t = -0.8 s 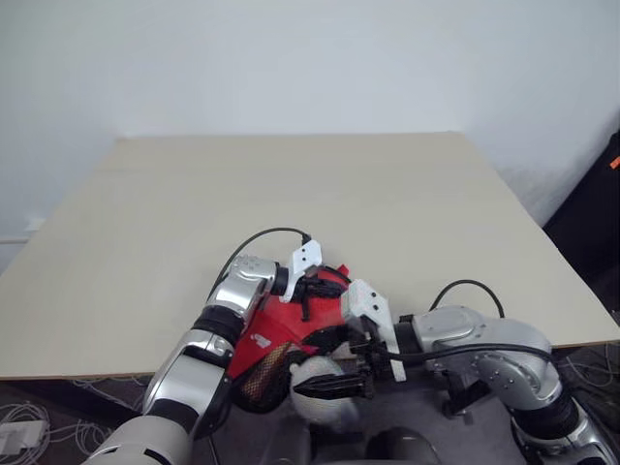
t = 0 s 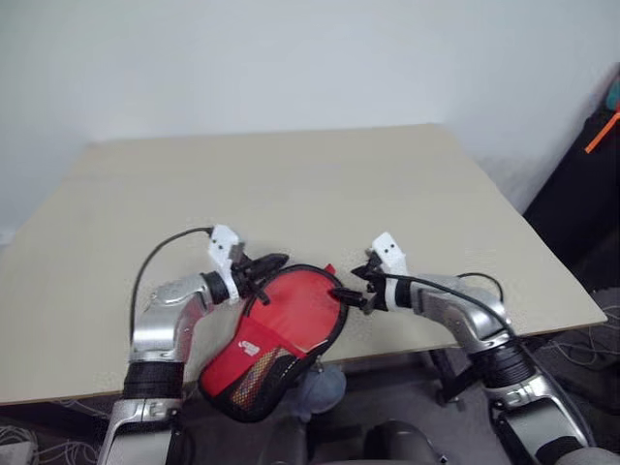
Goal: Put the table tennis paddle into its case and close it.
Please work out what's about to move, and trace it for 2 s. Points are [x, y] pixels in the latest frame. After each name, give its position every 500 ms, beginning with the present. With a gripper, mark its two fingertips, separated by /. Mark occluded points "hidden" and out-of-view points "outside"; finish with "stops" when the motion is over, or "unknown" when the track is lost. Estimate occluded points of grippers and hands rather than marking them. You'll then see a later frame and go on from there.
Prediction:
red and black paddle case: [280, 336] [280, 334] [286, 317] [312, 265] [311, 265]
left gripper: [289, 257]/[268, 303] [249, 251]/[241, 297] [236, 264]/[234, 308] [214, 272]/[217, 315] [177, 270]/[188, 314]
right gripper: [327, 292]/[351, 271] [322, 292]/[338, 281] [333, 274]/[338, 266] [351, 241]/[362, 229] [340, 207]/[366, 196]

